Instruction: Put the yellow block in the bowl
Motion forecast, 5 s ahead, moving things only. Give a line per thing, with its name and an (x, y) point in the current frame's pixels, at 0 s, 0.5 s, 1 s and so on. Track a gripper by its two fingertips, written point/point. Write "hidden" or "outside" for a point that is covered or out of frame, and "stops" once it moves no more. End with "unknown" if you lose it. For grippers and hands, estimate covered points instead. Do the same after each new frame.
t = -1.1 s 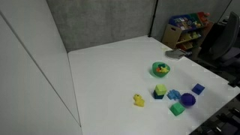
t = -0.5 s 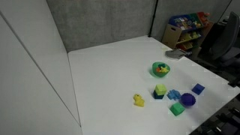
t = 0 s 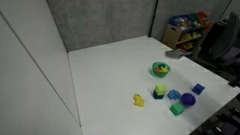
yellow-green block: (161, 89) (161, 89) (161, 89) (161, 89) (161, 89) (161, 89) (161, 89) (161, 89) (161, 89) (161, 88) (162, 75)
gripper: outside (229, 42)/(225, 48) (212, 54)/(205, 59) (199, 65)/(188, 69) (196, 68)/(185, 70) (192, 70)/(181, 73) (177, 75)/(166, 77) (170, 83)/(159, 85) (168, 86)/(157, 89) (165, 89)/(159, 91) (166, 77)/(159, 78)

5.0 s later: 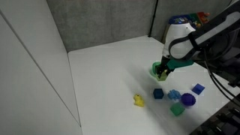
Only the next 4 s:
yellow-green block: (162, 75) (163, 64) (161, 64) (158, 65) (157, 65) stops
gripper: (166, 77)/(159, 78) (168, 64)/(161, 65) (167, 58)/(161, 59) (168, 57)/(158, 59) (166, 59)/(156, 61) (175, 61)/(165, 63) (186, 65)/(175, 68) (203, 65)/(192, 70) (226, 52)/(214, 58)

